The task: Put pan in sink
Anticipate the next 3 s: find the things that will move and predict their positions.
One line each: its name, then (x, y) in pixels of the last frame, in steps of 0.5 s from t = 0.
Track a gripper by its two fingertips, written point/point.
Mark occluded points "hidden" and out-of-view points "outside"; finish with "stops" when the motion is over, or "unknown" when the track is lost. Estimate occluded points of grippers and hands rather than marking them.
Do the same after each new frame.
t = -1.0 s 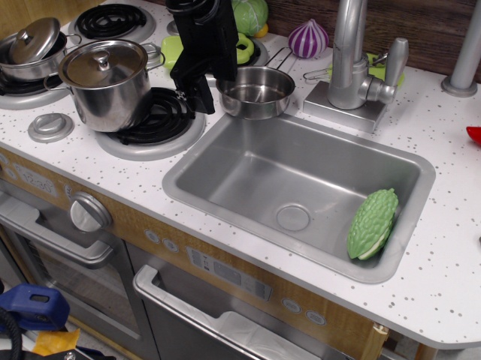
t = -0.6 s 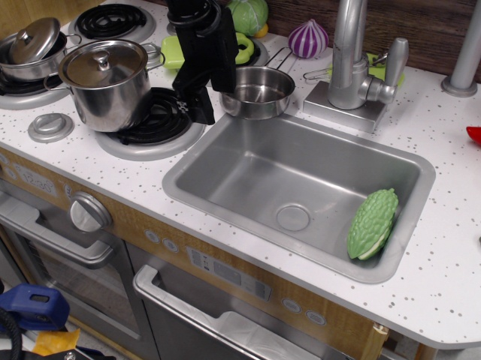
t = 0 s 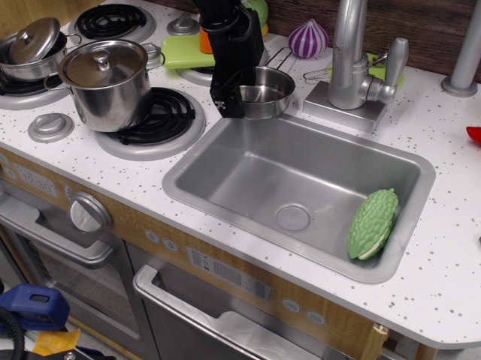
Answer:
small silver pan: (256, 91) (254, 91) (246, 90) (230, 82) (231, 67) (238, 84) (242, 94)
black gripper: (236, 117)/(249, 85) (237, 123)/(246, 93) (236, 123)/(241, 103) (225, 116)/(228, 104) (225, 103)/(227, 92) (236, 121)/(237, 109) (242, 131)/(243, 119)

